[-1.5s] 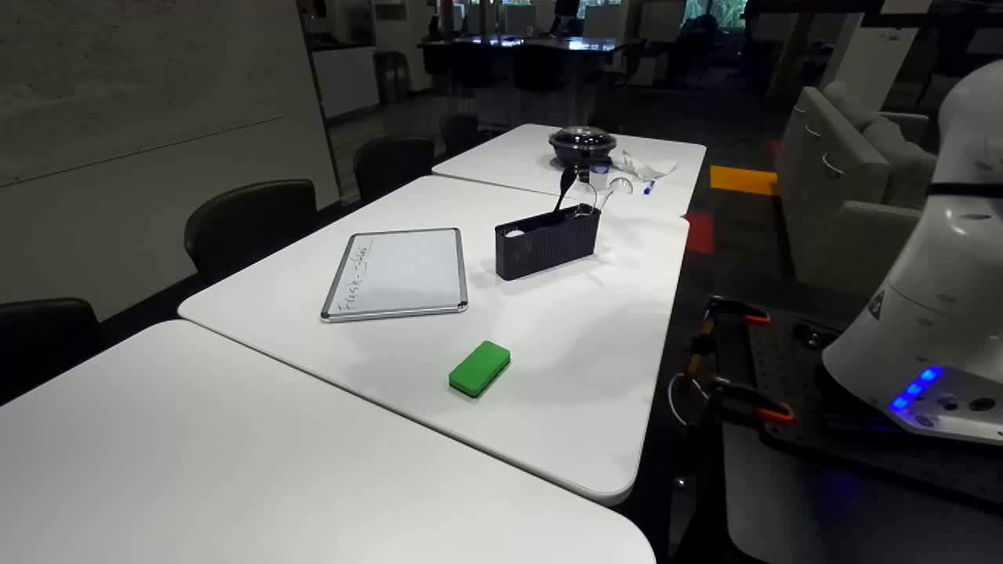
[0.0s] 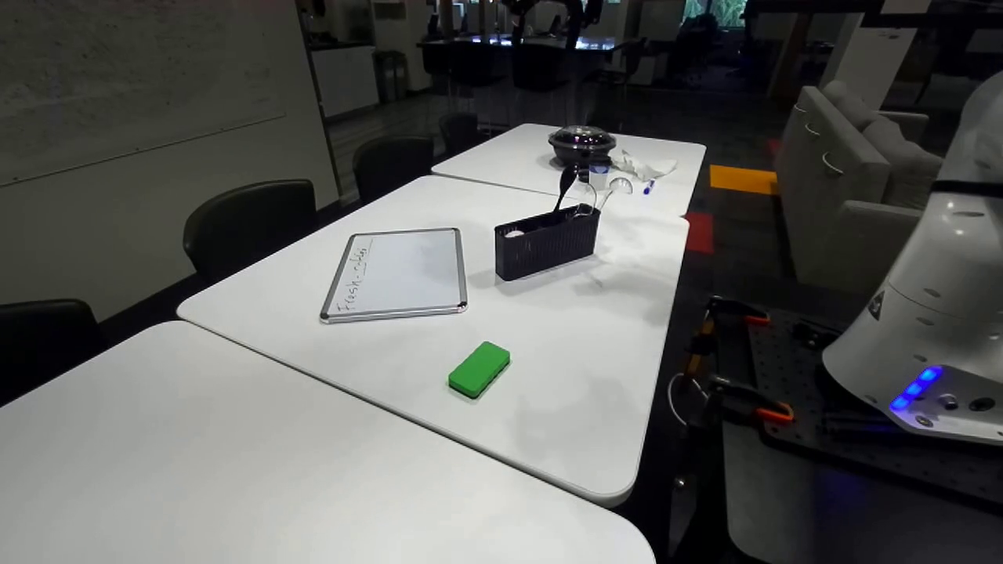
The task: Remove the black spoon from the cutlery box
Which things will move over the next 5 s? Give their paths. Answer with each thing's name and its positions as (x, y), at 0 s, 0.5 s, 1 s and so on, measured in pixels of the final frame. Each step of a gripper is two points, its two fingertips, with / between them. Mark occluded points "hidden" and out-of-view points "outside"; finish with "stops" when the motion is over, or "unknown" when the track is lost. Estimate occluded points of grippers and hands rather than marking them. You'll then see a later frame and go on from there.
black spoon: (558, 208) (558, 208) (558, 208) (558, 208) (558, 208) (558, 208) (558, 208) (558, 208) (558, 202) (560, 178) (569, 140)
gripper: (565, 50)/(516, 42) (573, 88)/(527, 82) (580, 89)/(535, 83) (615, 109)/(576, 99) (613, 139)/(578, 131) (611, 145)/(577, 138) (599, 166)/(568, 156) (582, 175)/(560, 166) (566, 173)/(561, 171) (561, 153)/(558, 152) (575, 91)/(572, 89)

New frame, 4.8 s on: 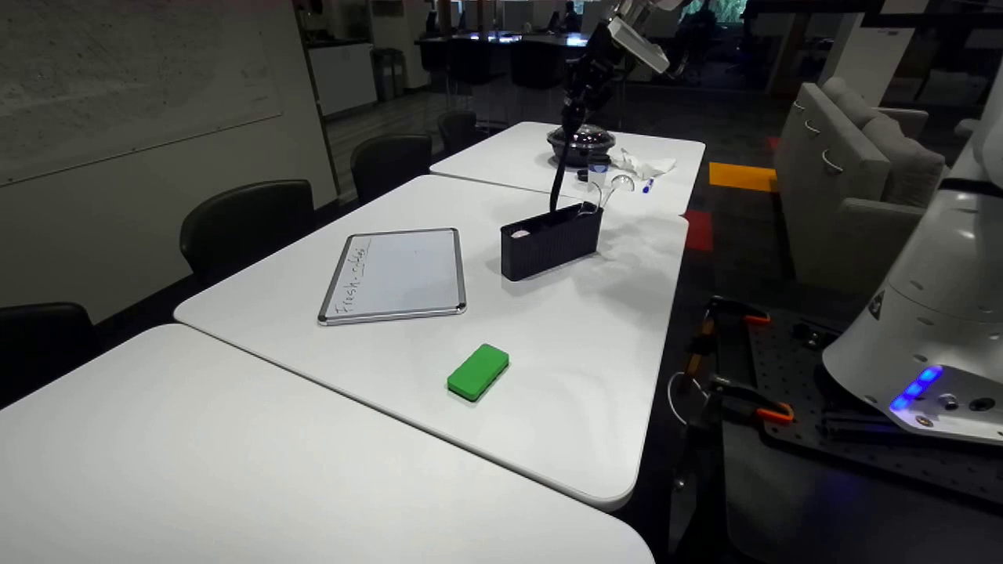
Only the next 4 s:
black spoon: (561, 163) (579, 107) (594, 139) (602, 161) (619, 195) (640, 230) stops
gripper: (567, 120)/(564, 118) (583, 64)/(580, 63) (590, 99)/(587, 99) (589, 137)/(586, 137) (591, 149)/(588, 150) (595, 144)/(574, 153) (586, 124)/(554, 134) (593, 91)/(557, 92) (612, 68)/(574, 63)

